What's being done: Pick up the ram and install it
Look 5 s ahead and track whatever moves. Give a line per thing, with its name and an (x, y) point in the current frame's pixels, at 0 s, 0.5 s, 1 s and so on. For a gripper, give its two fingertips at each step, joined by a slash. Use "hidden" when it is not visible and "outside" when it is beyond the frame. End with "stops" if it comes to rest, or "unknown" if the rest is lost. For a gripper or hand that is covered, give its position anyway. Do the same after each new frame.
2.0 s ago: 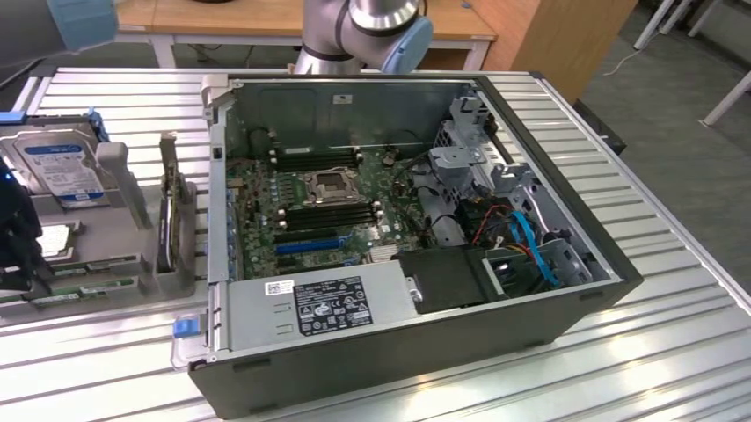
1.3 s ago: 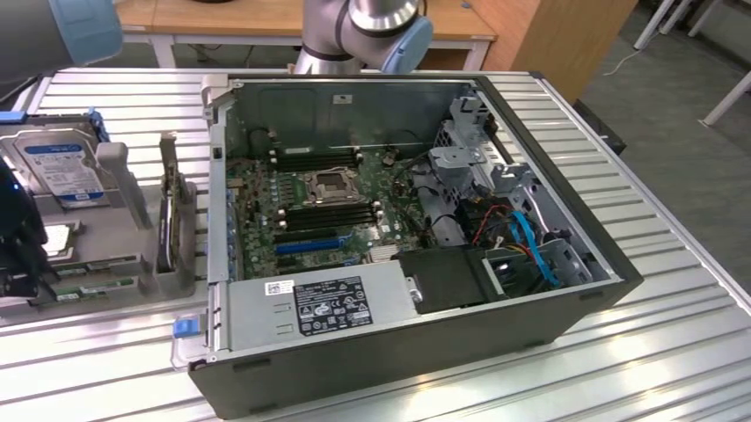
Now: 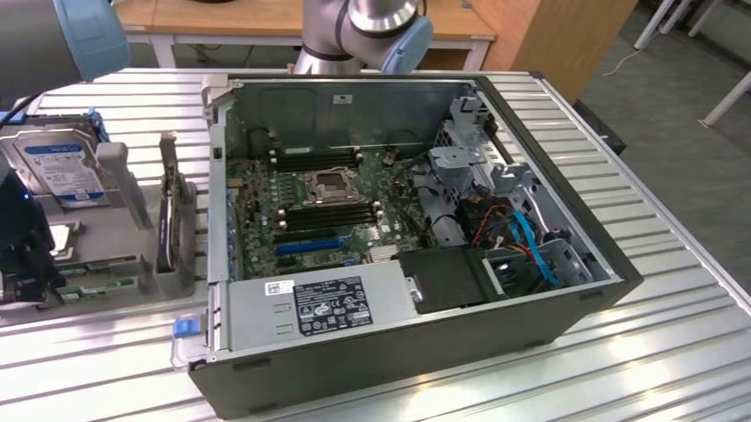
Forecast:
green RAM stick: (66, 294) (66, 294) (66, 294) (66, 294) (66, 294) (66, 294) (66, 294) (66, 294) (62, 290) (56, 282) (48, 273)
gripper: (57, 286)/(54, 302) (60, 288)/(57, 304) (60, 287)/(57, 303) (61, 287)/(58, 302) (60, 287)/(58, 302) (59, 293)/(59, 296) (59, 293)/(59, 296) (59, 293)/(59, 296) (59, 293)/(59, 296) (53, 286)/(52, 288) (43, 276)/(43, 278)

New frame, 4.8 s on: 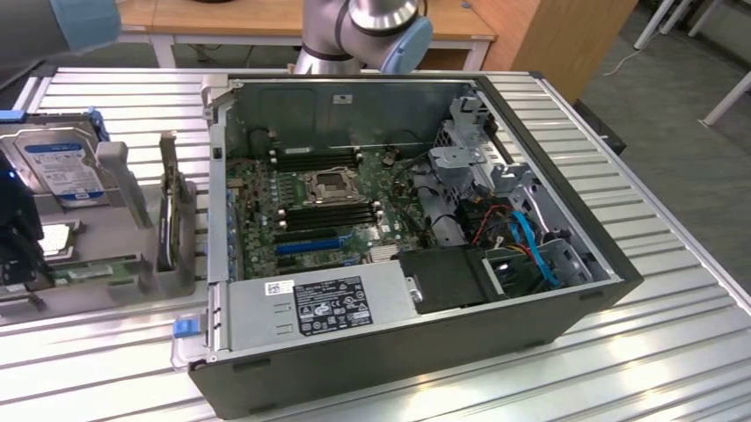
green RAM stick: (53, 278) (40, 266) (27, 255) (14, 244) (10, 226) (7, 207) (3, 189) (0, 170) (1, 145) (1, 121) (2, 96)
gripper: (47, 280)/(46, 282) (37, 269)/(37, 272) (27, 258)/(26, 261) (15, 246)/(14, 249) (3, 232)/(2, 235) outside outside outside outside outside outside

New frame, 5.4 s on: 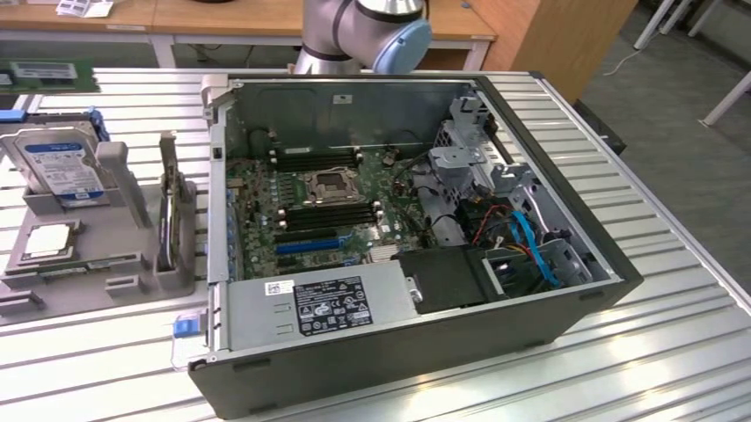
green RAM stick: (2, 76) (31, 75) (59, 74) (87, 72) (113, 69) (140, 65) (167, 62) (176, 64) (187, 64) (202, 64) (223, 64)
gripper: outside (17, 77)/(16, 79) (49, 77)/(48, 79) (81, 74)/(81, 76) (108, 71)/(107, 73) (136, 70)/(136, 72) (156, 66)/(156, 68) (170, 68)/(170, 70) (172, 68)/(172, 70) (195, 68)/(195, 70) (203, 68)/(203, 70)

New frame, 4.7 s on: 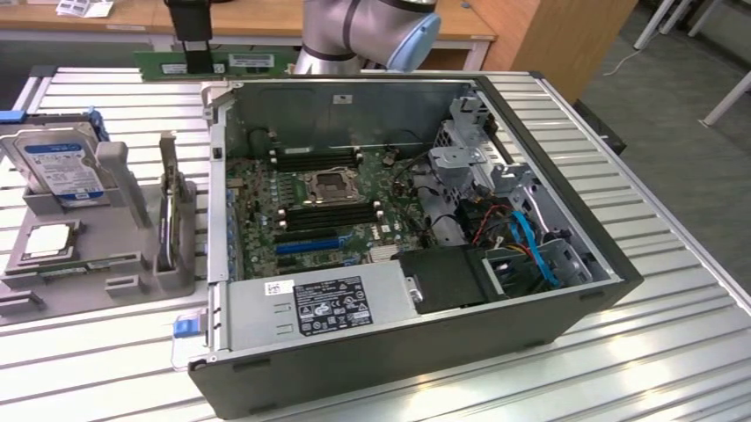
green RAM stick: (211, 64) (230, 64) (253, 64) (277, 64) (283, 64) (289, 64) (314, 65) (332, 66) (339, 66) (345, 67) (352, 68)
gripper: (201, 67)/(202, 69) (207, 68)/(208, 70) (241, 68)/(242, 70) (265, 68)/(266, 70) (268, 68)/(269, 70) (278, 68)/(279, 70) (301, 68)/(302, 70) (323, 68)/(324, 70) (344, 68)/(345, 70) stops

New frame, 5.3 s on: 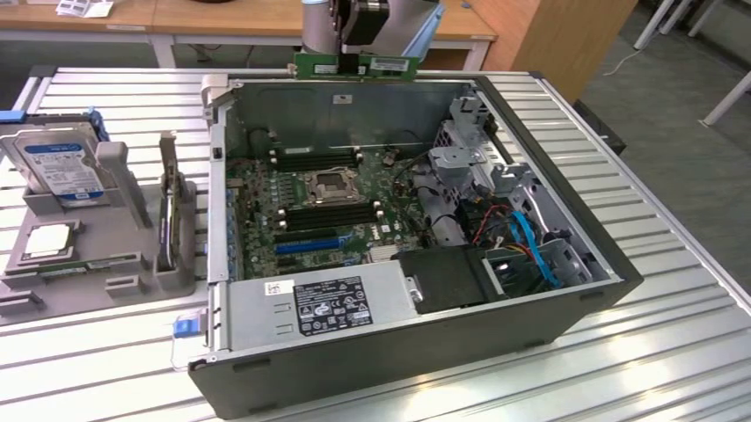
green RAM stick: (356, 68) (355, 66) (352, 60) (351, 62) (349, 66) (349, 73) (349, 80) (348, 86) (347, 93) (346, 101) (345, 106)
gripper: (345, 68)/(345, 70) (344, 67)/(344, 69) (341, 62)/(342, 63) (340, 59)/(341, 61) (339, 66)/(340, 68) (339, 74)/(339, 75) (338, 81)/(338, 82) (337, 88)/(337, 89) (336, 94)/(337, 96) (335, 101)/(336, 103) (335, 107)/(335, 109)

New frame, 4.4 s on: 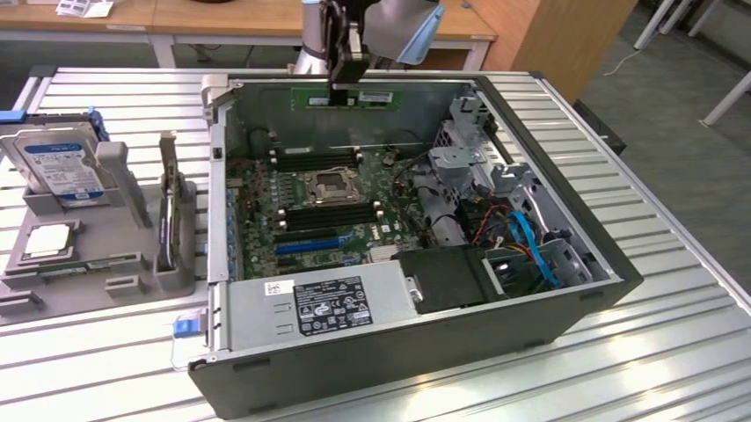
green RAM stick: (346, 100) (345, 105) (345, 108) (345, 108) (345, 109) (344, 112) (343, 116) (342, 121) (338, 132) (334, 144) (332, 151)
gripper: (336, 99)/(336, 101) (335, 106)/(335, 108) (334, 109)/(335, 111) (334, 109)/(335, 111) (334, 109)/(335, 111) (334, 110)/(335, 111) (334, 116)/(334, 117) (332, 121)/(332, 123) (325, 129)/(325, 131) (324, 142)/(325, 144) (326, 154)/(326, 157)

